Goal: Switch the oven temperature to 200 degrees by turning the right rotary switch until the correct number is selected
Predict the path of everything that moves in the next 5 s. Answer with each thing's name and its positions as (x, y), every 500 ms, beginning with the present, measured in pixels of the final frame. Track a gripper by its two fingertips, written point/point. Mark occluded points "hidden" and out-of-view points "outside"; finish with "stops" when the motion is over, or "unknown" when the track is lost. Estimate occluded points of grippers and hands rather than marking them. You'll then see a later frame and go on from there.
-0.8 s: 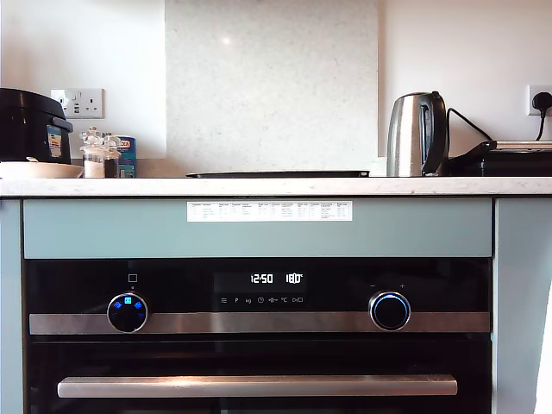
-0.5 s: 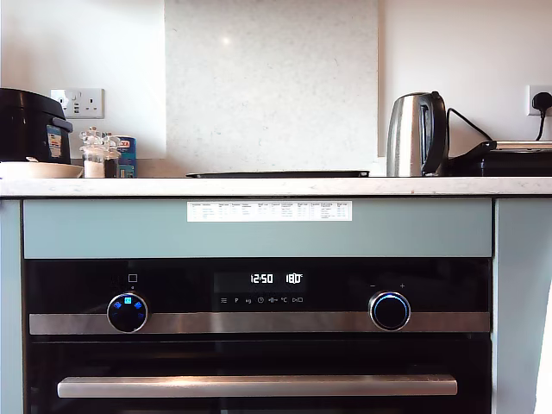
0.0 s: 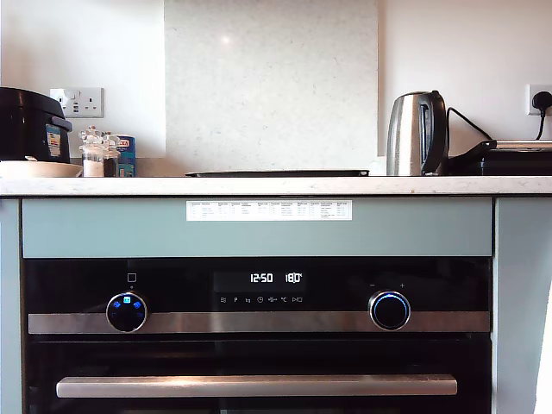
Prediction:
black robot gripper: outside outside (496, 176)/(497, 237) (433, 226)/(446, 290) (390, 253)/(403, 310) (373, 277)/(387, 330) (374, 287)/(388, 339) (377, 288)/(391, 340) (380, 287)/(394, 339) (383, 287)/(398, 339) (398, 289)/(415, 343)

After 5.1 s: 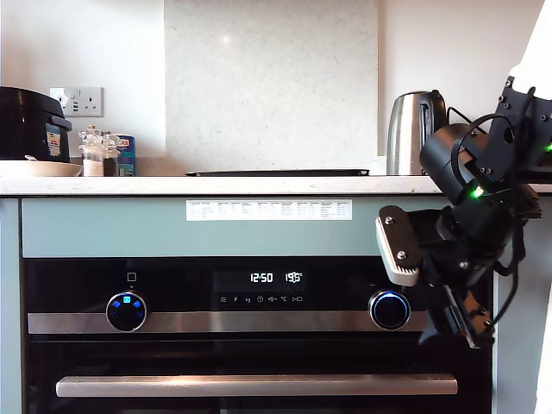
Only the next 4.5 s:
black robot gripper: (402, 290)/(419, 344) (410, 292)/(428, 346) (421, 296)/(441, 349) (421, 288)/(441, 327) (418, 253)/(443, 294) (414, 211)/(447, 260) (411, 169)/(450, 227) (489, 91)/(514, 132) outside outside

